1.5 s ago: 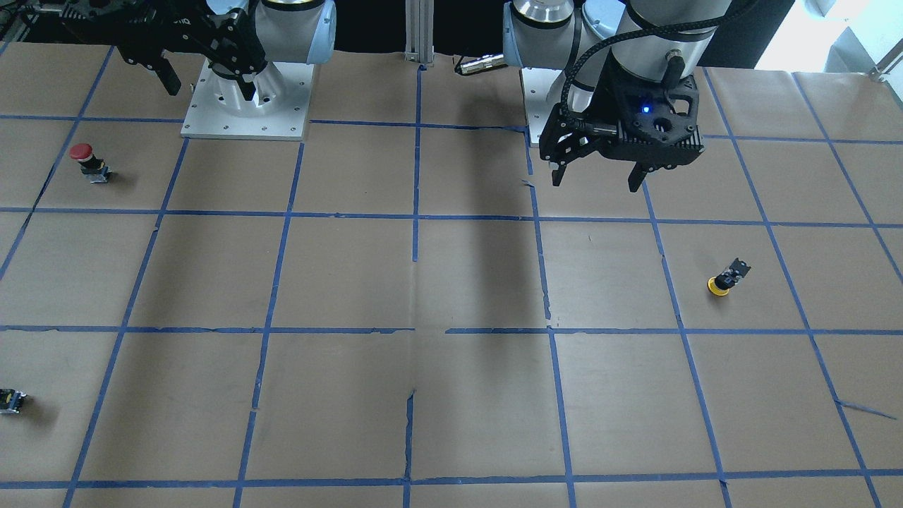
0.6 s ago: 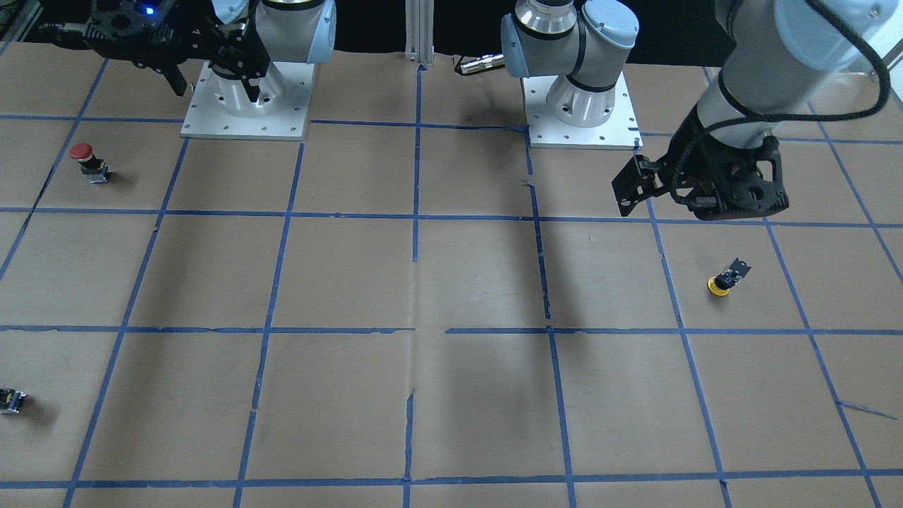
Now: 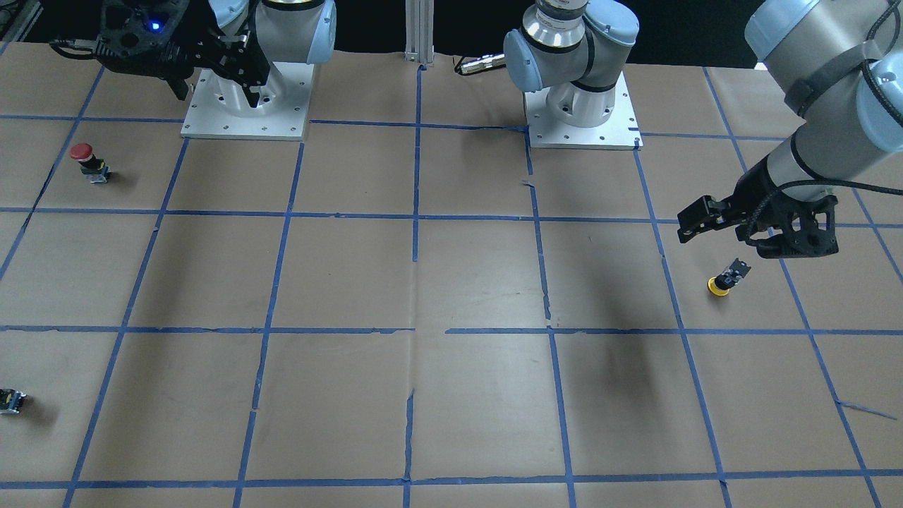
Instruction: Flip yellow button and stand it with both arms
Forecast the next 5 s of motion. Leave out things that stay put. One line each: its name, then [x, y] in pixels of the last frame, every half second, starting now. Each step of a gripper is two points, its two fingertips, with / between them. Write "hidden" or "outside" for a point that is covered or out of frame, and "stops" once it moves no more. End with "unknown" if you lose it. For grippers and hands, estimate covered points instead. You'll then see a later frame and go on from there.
yellow push button: [728, 278] [728, 278] [728, 278] [728, 278] [692, 281] [652, 284] [607, 285] [504, 270] [433, 233] [375, 188] [340, 161]
robot's left gripper: [733, 234]/[681, 237] [756, 263]/[704, 255] [751, 285]/[709, 255] [752, 297]/[719, 264] [742, 285]/[725, 268] [717, 276]/[705, 262] [620, 288]/[610, 272] [520, 280]/[514, 260] [428, 243]/[426, 220] [380, 201]/[382, 174] [349, 171]/[354, 144]
robot's right gripper: [253, 102]/[187, 96] [254, 103]/[189, 97] [255, 103]/[191, 97] [255, 104]/[191, 97] [255, 105]/[190, 98] [254, 106]/[190, 99] [259, 110]/[199, 98] [252, 117]/[209, 103] [266, 133]/[242, 121] [271, 169]/[259, 155] [301, 163]/[286, 150]

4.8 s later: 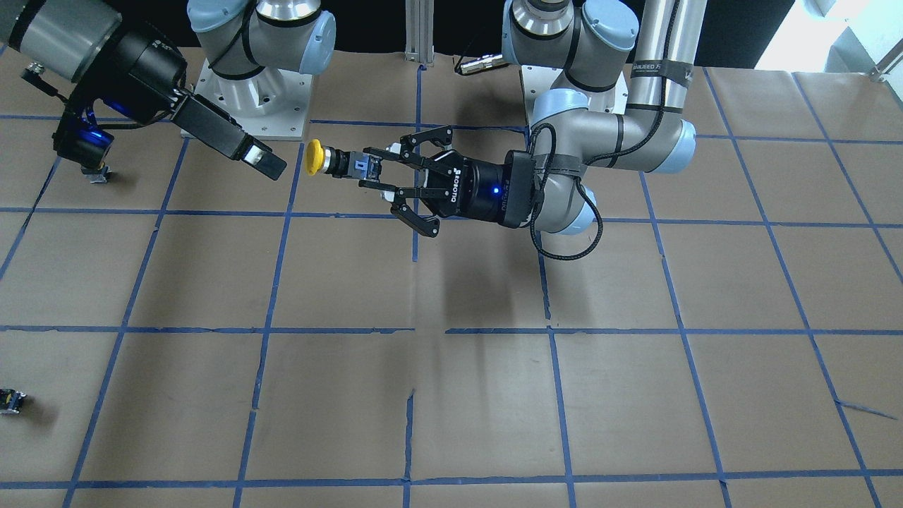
yellow push button: [343, 162] [336, 160] [328, 159] [321, 157] [320, 156] [317, 155] [305, 155] [245, 170] [185, 184] [133, 199] [86, 215]
robot's left gripper: [360, 179]/[363, 152] [338, 173]/[343, 145] [336, 175]/[341, 147] [336, 174]/[341, 146] [336, 174]/[341, 146] [335, 175]/[341, 143] [335, 189]/[351, 112] [355, 214]/[355, 133] [423, 232]/[380, 160] [564, 216]/[495, 187] [650, 180]/[580, 181]
robot's right gripper: [283, 169]/[271, 155] [318, 151]/[300, 141] [319, 148]/[303, 138] [308, 156]/[294, 146] [312, 154]/[302, 147] [312, 153]/[305, 147] [300, 149]/[293, 144] [250, 169]/[240, 164] [192, 183]/[172, 180] [133, 205]/[109, 201] [74, 214]/[51, 210]

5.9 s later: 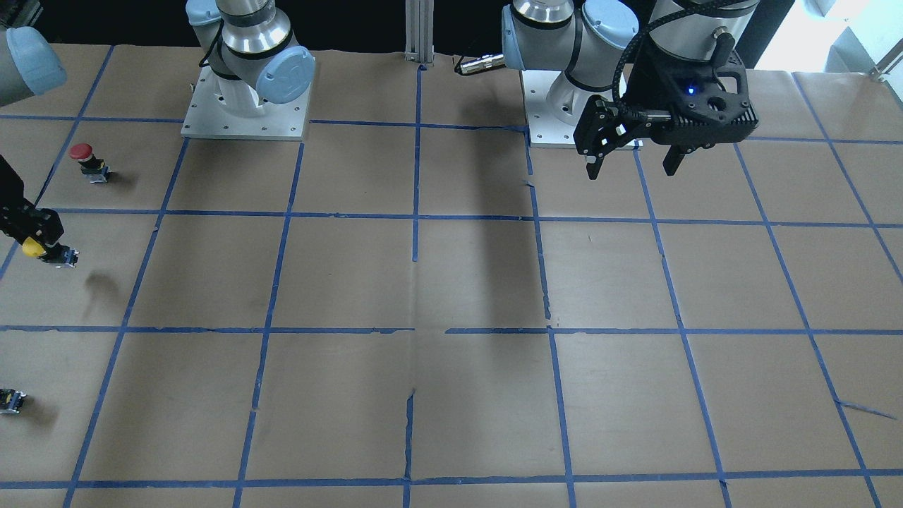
robot's right gripper: [59, 254]/[38, 249] [52, 267]/[32, 261] [52, 265]/[33, 260] [54, 265]/[34, 260] [55, 266]/[35, 261] [61, 261]/[17, 248] [52, 204]/[5, 193] [103, 132]/[45, 121] [194, 108]/[131, 97] [217, 126]/[151, 118] [236, 126]/[170, 120]

